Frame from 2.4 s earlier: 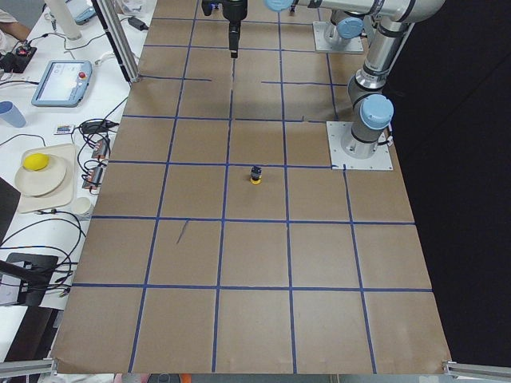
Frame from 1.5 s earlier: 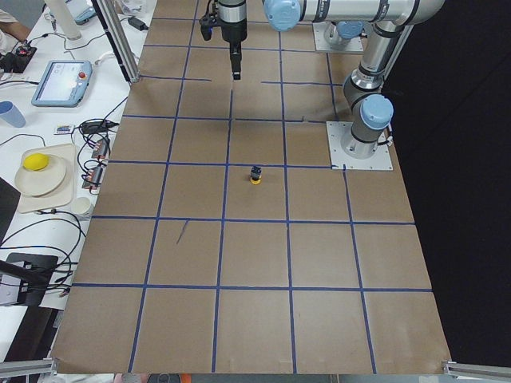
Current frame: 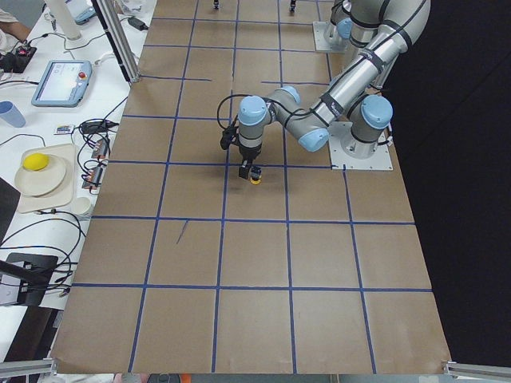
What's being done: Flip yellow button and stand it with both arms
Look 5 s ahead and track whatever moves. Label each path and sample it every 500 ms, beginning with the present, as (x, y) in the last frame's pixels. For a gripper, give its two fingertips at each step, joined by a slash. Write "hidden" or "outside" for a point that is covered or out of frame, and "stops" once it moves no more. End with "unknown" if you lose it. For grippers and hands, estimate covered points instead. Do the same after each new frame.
yellow push button with black body: (255, 175) (255, 175) (255, 175) (254, 169) (250, 142) (246, 115) (242, 93) hidden hidden hidden hidden
robot's left gripper: (246, 178)/(253, 160) (251, 179)/(258, 161) (253, 180)/(260, 163) (255, 178)/(259, 167) (253, 168)/(255, 161) (244, 133)/(245, 126) (244, 79)/(245, 70) (246, 28)/(245, 18) outside outside outside

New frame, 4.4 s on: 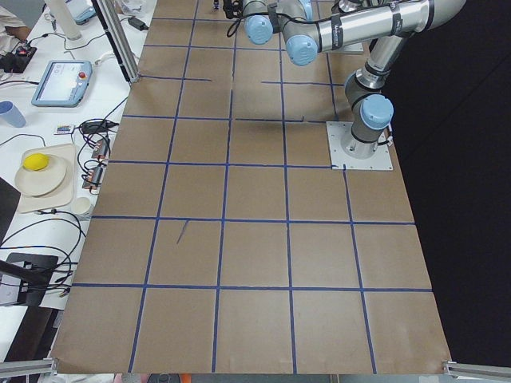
robot's left gripper: outside outside outside outside outside outside outside (247, 2)/outside (245, 28)/(241, 2) (241, 54)/(238, 31) (243, 64)/(239, 44)

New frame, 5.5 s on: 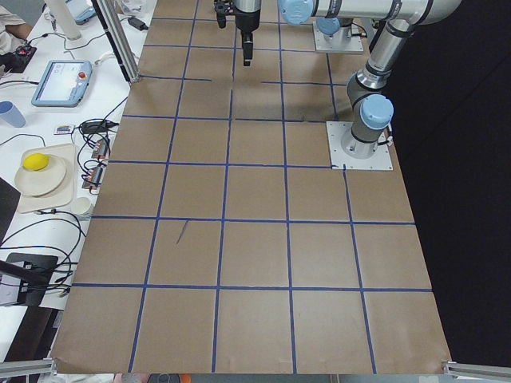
robot's right gripper: outside outside outside (251, 1)/outside (251, 2)/outside (251, 4)/(247, 1) (254, 5)/outside outside outside outside outside

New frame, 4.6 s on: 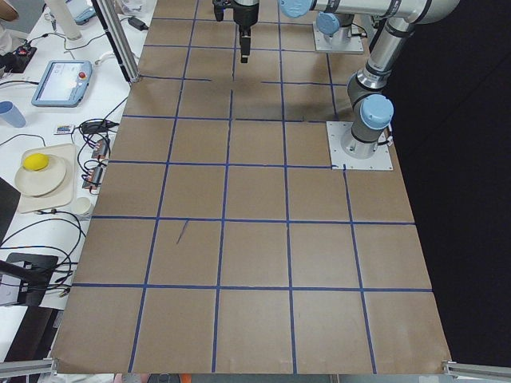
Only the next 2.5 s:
robot's left gripper: (244, 64)/(243, 48) (250, 62)/(248, 45) (245, 63)/(243, 47) (233, 59)/(233, 44) (237, 57)/(236, 42) (238, 56)/(237, 41)

